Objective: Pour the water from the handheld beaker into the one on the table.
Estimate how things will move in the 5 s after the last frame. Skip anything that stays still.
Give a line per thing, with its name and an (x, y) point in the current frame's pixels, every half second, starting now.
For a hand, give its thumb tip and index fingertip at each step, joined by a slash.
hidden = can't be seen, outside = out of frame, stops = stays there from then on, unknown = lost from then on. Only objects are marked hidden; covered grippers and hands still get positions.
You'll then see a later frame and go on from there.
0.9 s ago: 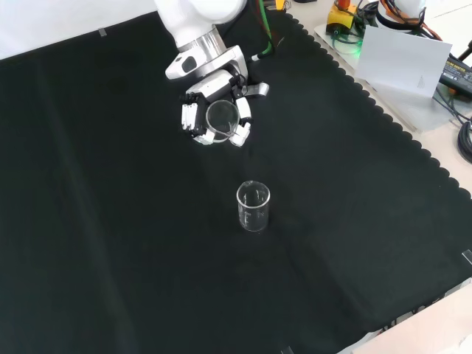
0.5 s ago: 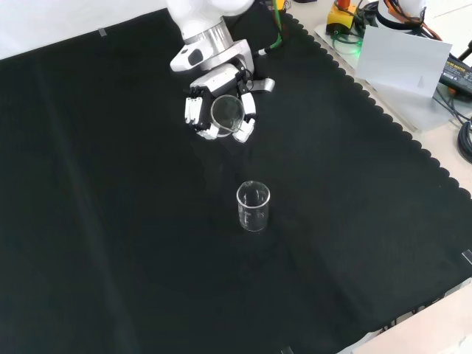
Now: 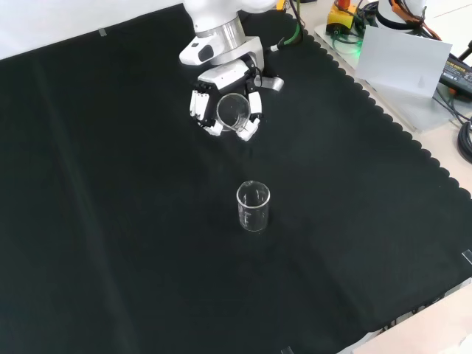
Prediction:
clear glass beaker: (233, 113) (232, 112) (239, 124) (242, 130) (243, 140) (245, 147) (245, 151) (246, 154) (247, 156) stops
white five-fingered robot hand: (239, 133)/(219, 133) (237, 133)/(218, 133) (244, 145)/(224, 144) (246, 151)/(227, 150) (246, 159)/(228, 159) (247, 165)/(229, 166) (247, 167)/(230, 169) (246, 169)/(230, 171) (248, 170)/(232, 173) stops

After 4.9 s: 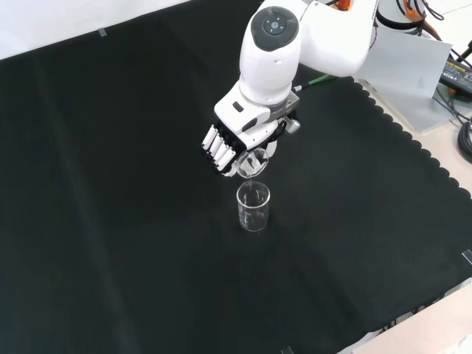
clear glass beaker: (249, 157) (249, 158) (249, 160) (250, 161) (250, 163) (250, 164) (251, 165) (251, 166) (251, 167) (251, 166) (250, 163)

